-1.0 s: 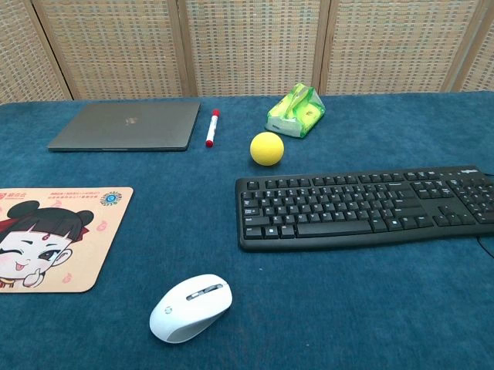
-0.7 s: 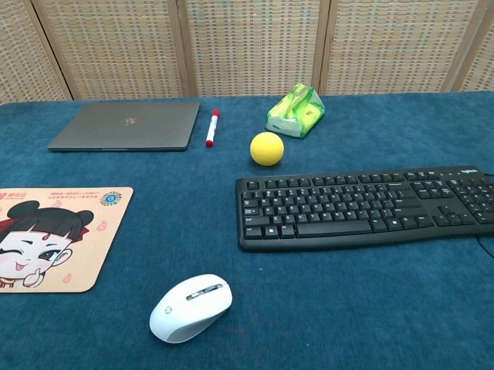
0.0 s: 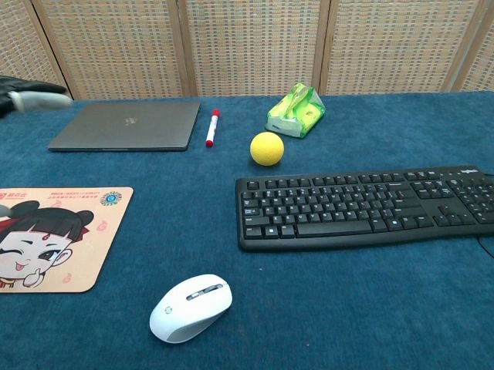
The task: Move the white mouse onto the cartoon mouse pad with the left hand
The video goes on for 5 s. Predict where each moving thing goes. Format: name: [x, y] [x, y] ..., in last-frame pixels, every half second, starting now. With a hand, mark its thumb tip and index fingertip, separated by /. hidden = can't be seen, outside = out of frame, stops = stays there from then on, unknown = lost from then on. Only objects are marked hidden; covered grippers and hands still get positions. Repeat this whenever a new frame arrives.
white computer mouse: [191, 308] [191, 308] [191, 308] [206, 313] [243, 317] [259, 314] [259, 314] [255, 314] [239, 300] [138, 227] [16, 227]
five-fingered robot hand: [10, 212]/[71, 102] [127, 254]/[209, 187] [147, 286]/[243, 250] [171, 310]/[278, 280] [210, 325]/[329, 300] [217, 314]/[339, 295] [217, 322]/[327, 299] [226, 330]/[284, 323] [215, 317]/[269, 306] [113, 244]/[157, 232] [0, 244]/[42, 230]

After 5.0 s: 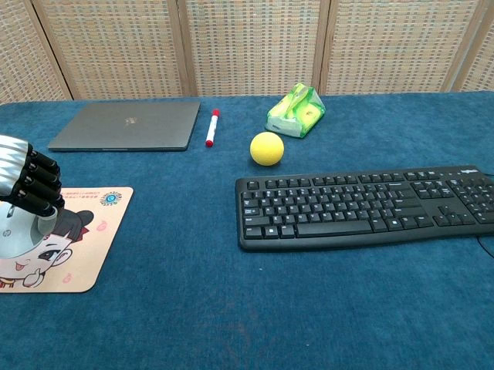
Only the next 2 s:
five-fingered robot hand: [0, 244]/[42, 230] [0, 244]/[43, 233] [0, 245]/[49, 233] [0, 219]/[65, 199] [0, 181]/[75, 152]

